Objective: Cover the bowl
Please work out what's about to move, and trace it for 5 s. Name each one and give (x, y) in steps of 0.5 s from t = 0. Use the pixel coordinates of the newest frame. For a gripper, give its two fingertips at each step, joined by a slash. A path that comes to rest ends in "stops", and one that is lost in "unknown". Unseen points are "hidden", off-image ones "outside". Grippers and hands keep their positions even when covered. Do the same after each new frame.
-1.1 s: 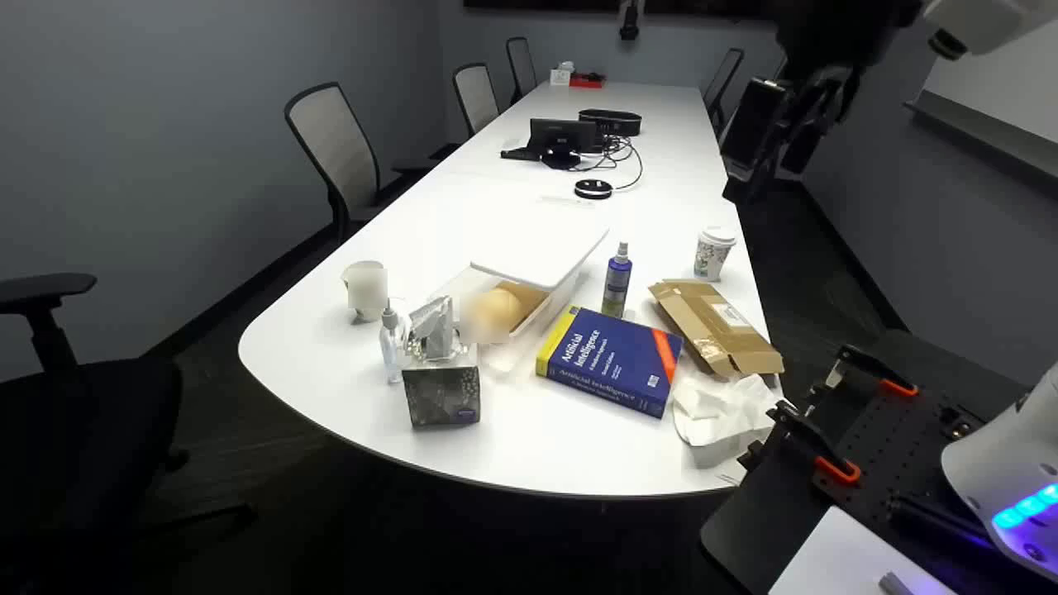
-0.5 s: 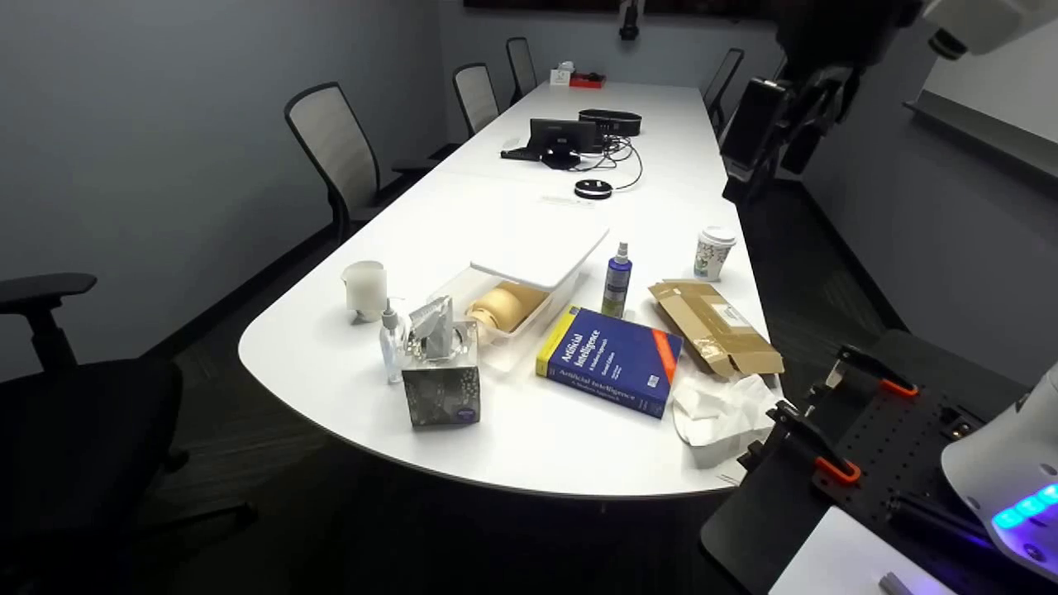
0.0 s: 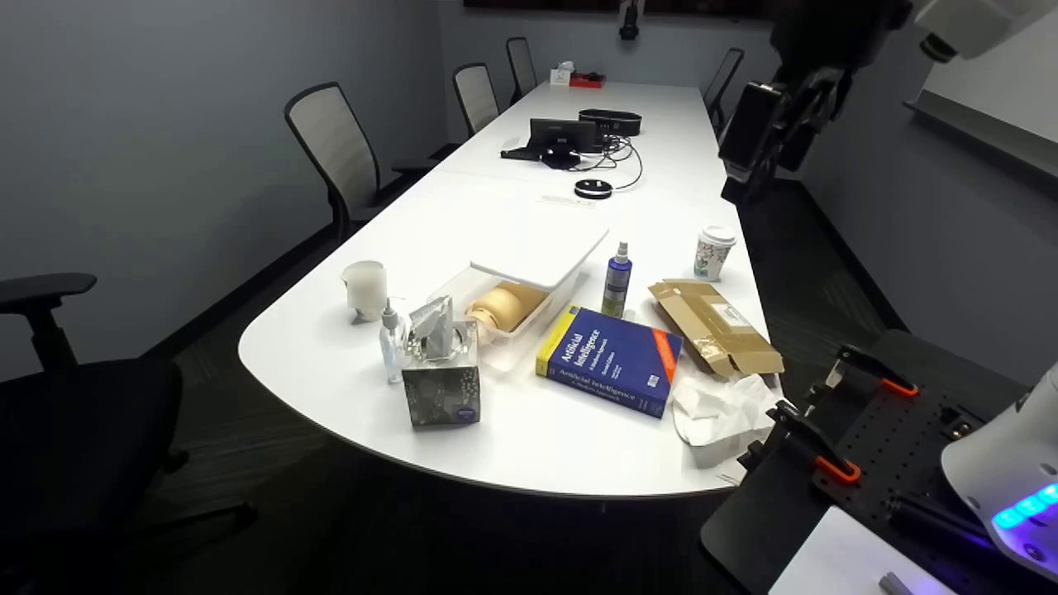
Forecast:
gripper: (780, 167)/(731, 198) (698, 149)/(659, 178) (625, 168)/(592, 192) (593, 192)/(565, 213) (585, 198)/(558, 219) (573, 213)/(546, 234) (550, 233)/(522, 252) (542, 252)/(515, 272) (537, 271)/(511, 290) (531, 274)/(504, 292) (520, 286)/(493, 303)

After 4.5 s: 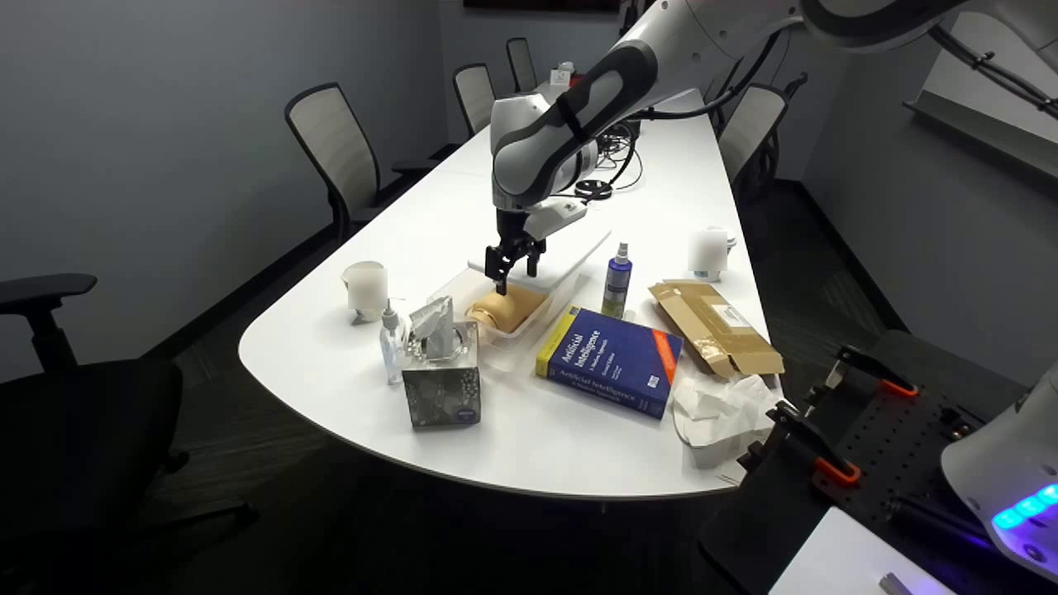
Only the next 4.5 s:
white rectangular lid: (541, 250) (532, 257) (524, 265) (518, 271) (512, 276) (509, 280) (505, 283) stops
gripper: (530, 275)/(503, 292) (520, 287)/(493, 304) (511, 306)/(484, 324) (499, 308)/(473, 326) (488, 307)/(461, 325) (482, 310)/(457, 326) (479, 312)/(455, 328) (477, 316)/(455, 331) (478, 315)/(455, 329) (481, 274)/(453, 286)

